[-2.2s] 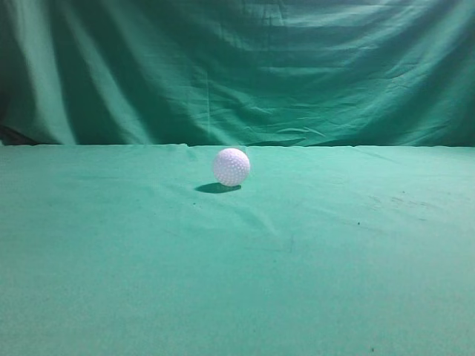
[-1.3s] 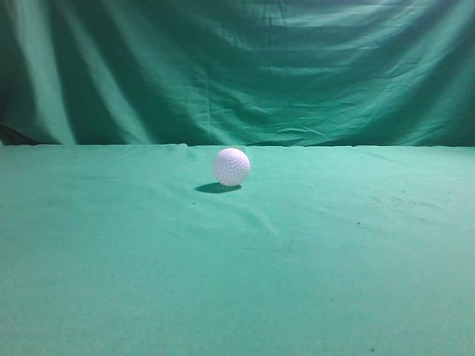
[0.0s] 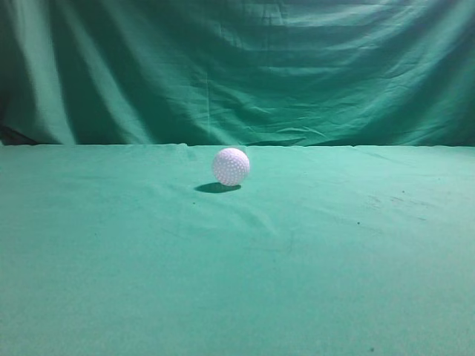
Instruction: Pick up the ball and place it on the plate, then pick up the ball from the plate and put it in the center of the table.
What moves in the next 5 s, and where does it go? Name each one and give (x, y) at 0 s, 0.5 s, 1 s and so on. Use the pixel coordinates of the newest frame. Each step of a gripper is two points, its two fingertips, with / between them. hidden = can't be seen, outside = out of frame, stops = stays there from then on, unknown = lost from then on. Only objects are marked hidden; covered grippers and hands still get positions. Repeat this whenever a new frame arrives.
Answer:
white dimpled ball: (231, 167) (231, 167) (231, 167) (231, 167) (231, 167) (230, 167) (225, 115) (187, 41) (99, 3) hidden hidden
left gripper: outside outside (189, 86)/(174, 87) (248, 131)/(216, 128) (260, 168)/(215, 160) (249, 183)/(218, 175) (240, 128)/(216, 126) (204, 52)/(177, 56) (119, 15)/(88, 22) outside outside

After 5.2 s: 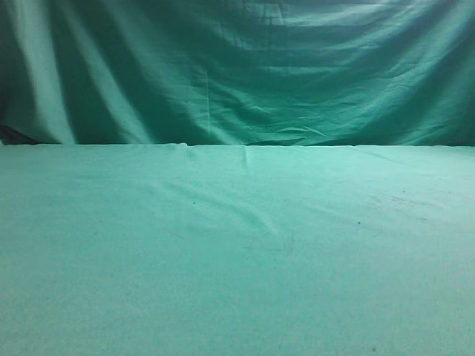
white dimpled ball: hidden hidden hidden hidden hidden hidden (99, 185) (235, 191) (322, 192) (344, 191) (367, 189)
right gripper: outside (466, 62)/(474, 65) (452, 68)/(461, 71) (440, 73)/(450, 76) (441, 73)/(450, 76) (446, 77)/(456, 80) (457, 83)/(467, 87) (436, 114)/(467, 119) (397, 151)/(450, 156) (372, 176)/(424, 176) (347, 201)/(398, 195)

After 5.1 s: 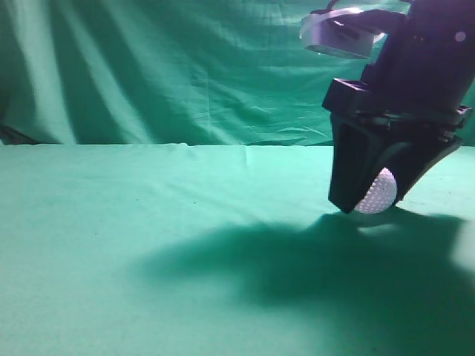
white dimpled ball: (372, 189) (346, 143) (266, 103) (231, 148) (230, 162) (224, 168) (221, 169) stops
right gripper: (341, 207)/(392, 200) (315, 158)/(362, 151) (238, 115)/(276, 118) (206, 163)/(240, 159) (207, 179)/(240, 172) (201, 180)/(246, 170) outside outside outside outside outside

